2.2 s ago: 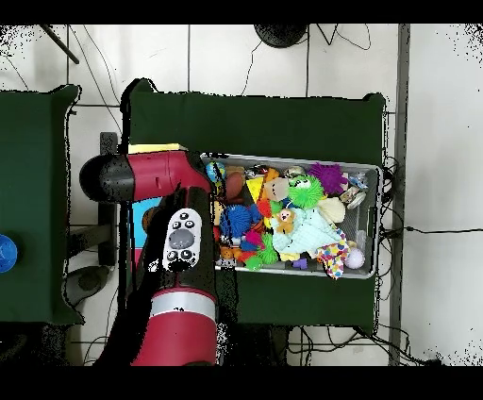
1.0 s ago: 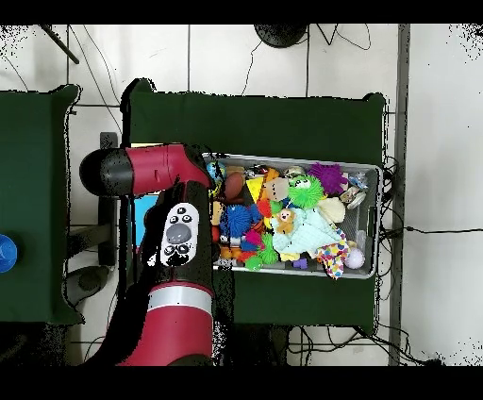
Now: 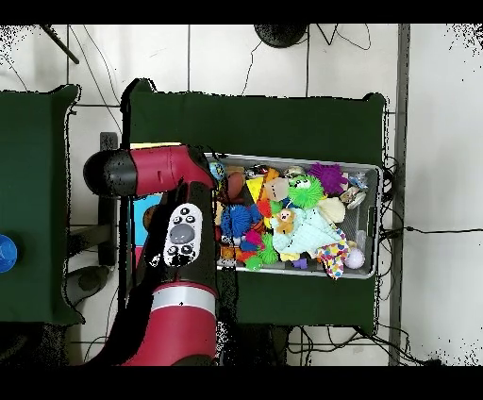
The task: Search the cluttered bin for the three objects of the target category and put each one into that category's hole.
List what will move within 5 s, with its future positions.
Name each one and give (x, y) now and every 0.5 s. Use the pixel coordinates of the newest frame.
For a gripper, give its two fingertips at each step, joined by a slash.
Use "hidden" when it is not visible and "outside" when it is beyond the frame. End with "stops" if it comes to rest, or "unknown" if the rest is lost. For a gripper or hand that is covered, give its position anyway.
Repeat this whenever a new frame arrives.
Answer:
gripper: (167, 169)/(167, 169) (170, 169)/(170, 169) (170, 169)/(170, 169) (170, 170)/(170, 170) (168, 171)/(168, 171) (165, 171)/(165, 171) (154, 165)/(166, 174) (155, 165)/(167, 173) (155, 166)/(167, 174) (151, 170)/(163, 179) (152, 177)/(158, 182)

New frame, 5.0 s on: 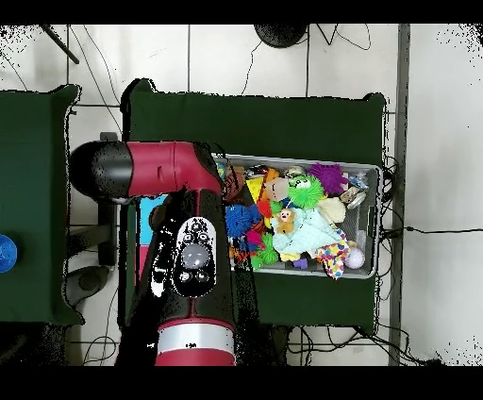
gripper: (150, 175)/(161, 183) (153, 180)/(153, 180) (151, 176)/(151, 176) (150, 169)/(150, 169) (142, 150)/(142, 150) (140, 125)/(140, 125) (146, 116)/(146, 116) (151, 108)/(151, 108) (147, 105)/(147, 105) (148, 103)/(148, 103) (159, 102)/(159, 102)

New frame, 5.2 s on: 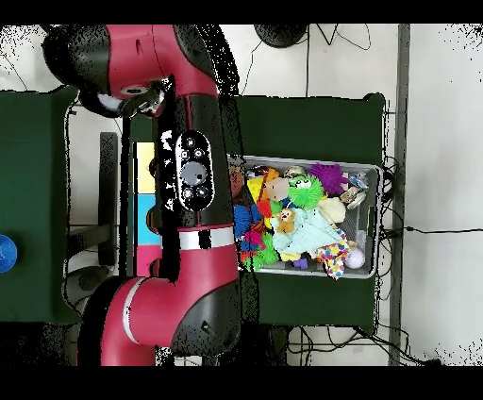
gripper: (161, 106)/(161, 106) (159, 108)/(159, 108) (156, 111)/(156, 111) (160, 120)/(160, 120) (165, 118)/(165, 118) (165, 125)/(165, 125) (173, 138)/(173, 138) (178, 154)/(178, 154) (174, 172)/(174, 172) (166, 170)/(166, 170) (160, 158)/(160, 158)

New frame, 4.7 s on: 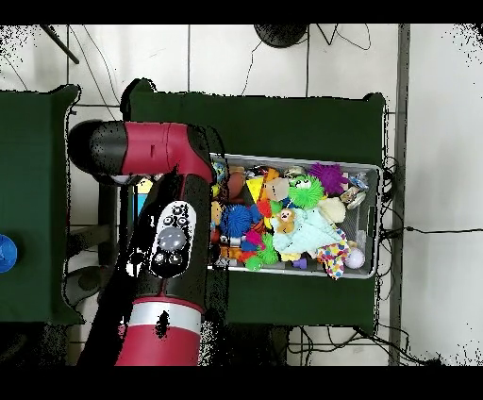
gripper: (163, 166)/(163, 166) (162, 156)/(162, 156) (175, 161)/(175, 161) (183, 156)/(183, 156) (183, 146)/(183, 146) (169, 151)/(169, 151) (149, 147)/(149, 147) (146, 149)/(146, 149) (156, 147)/(156, 147) (159, 151)/(159, 151) (160, 148)/(160, 148)

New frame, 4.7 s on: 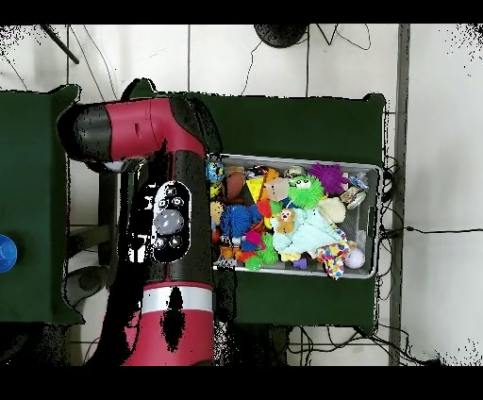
gripper: (160, 149)/(160, 149) (163, 149)/(163, 149) (172, 158)/(172, 158) (174, 174)/(174, 174) (163, 176)/(163, 176) (163, 163)/(163, 163) (162, 164)/(162, 164) (161, 164)/(161, 164) (159, 156)/(159, 156) (150, 128)/(150, 128) (149, 136)/(149, 136)

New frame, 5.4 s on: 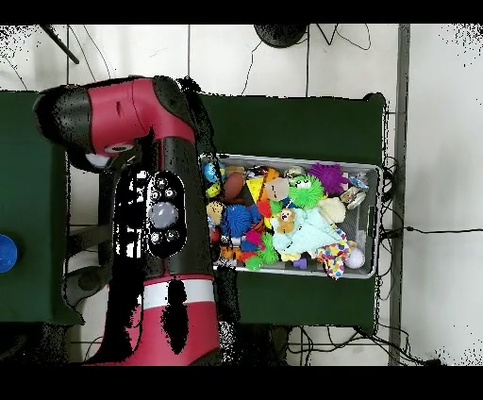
gripper: (151, 157)/(151, 157) (151, 163)/(151, 163) (152, 167)/(152, 167) (155, 168)/(155, 168) (161, 163)/(161, 163) (166, 162)/(166, 162) (164, 160)/(164, 160) (158, 152)/(158, 152) (147, 133)/(147, 133) (142, 122)/(142, 122) (145, 130)/(145, 130)

